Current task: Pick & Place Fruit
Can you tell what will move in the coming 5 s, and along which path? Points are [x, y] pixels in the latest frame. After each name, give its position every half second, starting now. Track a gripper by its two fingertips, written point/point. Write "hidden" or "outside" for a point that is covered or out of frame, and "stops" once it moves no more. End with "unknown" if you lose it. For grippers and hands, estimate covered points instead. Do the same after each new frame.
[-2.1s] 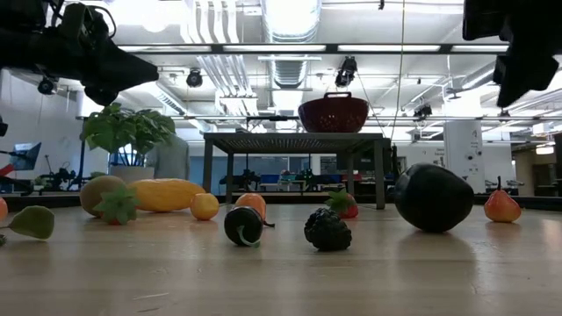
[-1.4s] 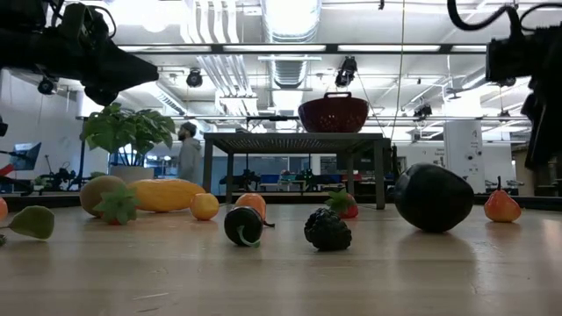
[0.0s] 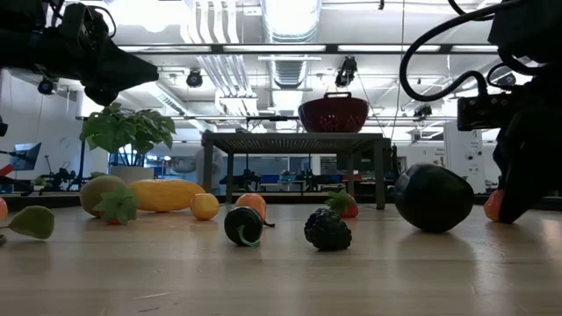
red-orange pear: [501, 205] [499, 195] [496, 184] [456, 136] [400, 78] [361, 65] hidden hidden hidden hidden hidden
robot's right gripper: [505, 227]/[501, 224] [500, 222]/[498, 220] [500, 214]/[497, 214] [450, 141]/[449, 148] [387, 76]/[388, 83] [352, 67]/[353, 71] [337, 83]/[339, 86] [333, 105]/[335, 107] [331, 117]/[333, 119] stops

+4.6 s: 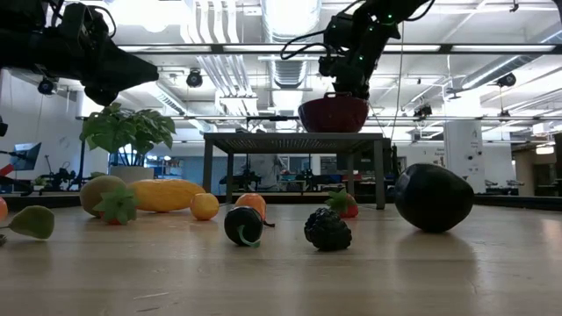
robot's right gripper: [332, 120]/[335, 122] [333, 120]/[335, 122] [332, 120]/[336, 123] [335, 98]/[337, 101] [370, 58]/[370, 62] [416, 1]/[415, 6] [520, 17]/[516, 26] outside outside outside outside

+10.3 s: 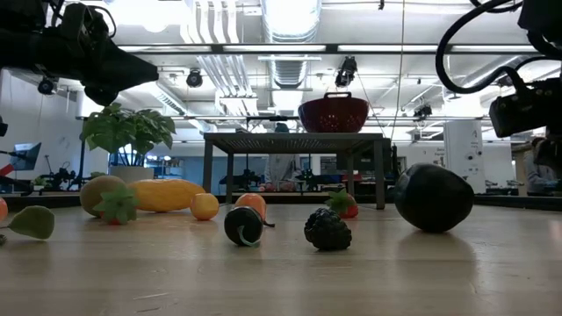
small dark red fruit: hidden hidden hidden hidden hidden [350, 59] [340, 79] hidden hidden hidden hidden
robot's right gripper: outside outside outside [524, 171]/[514, 177] [396, 89]/[393, 96] [342, 58]/[343, 63] [333, 98]/[335, 101] [340, 112]/[342, 114] [340, 118]/[342, 121] stops

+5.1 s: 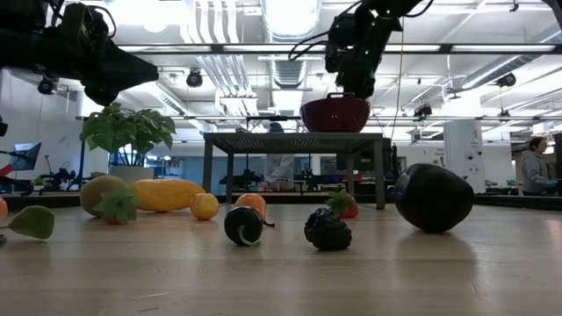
robot's right gripper: [342, 113]/[345, 117] [349, 69]/[350, 73] [382, 32]/[382, 35] [449, 25]/[448, 25] outside outside outside outside outside outside outside

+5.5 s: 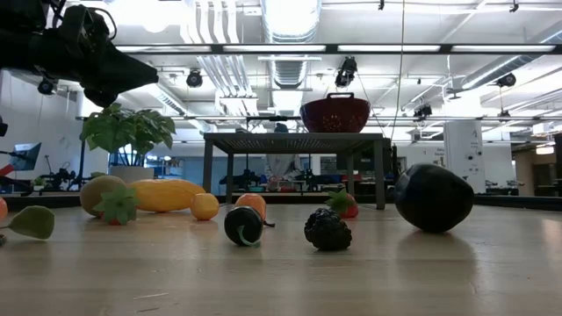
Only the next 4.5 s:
strawberry with green leaves: hidden hidden hidden hidden hidden hidden hidden hidden [424, 76] [367, 61]
robot's right gripper: outside outside outside outside outside outside outside outside [428, 90]/[419, 96] [364, 68]/[363, 71]

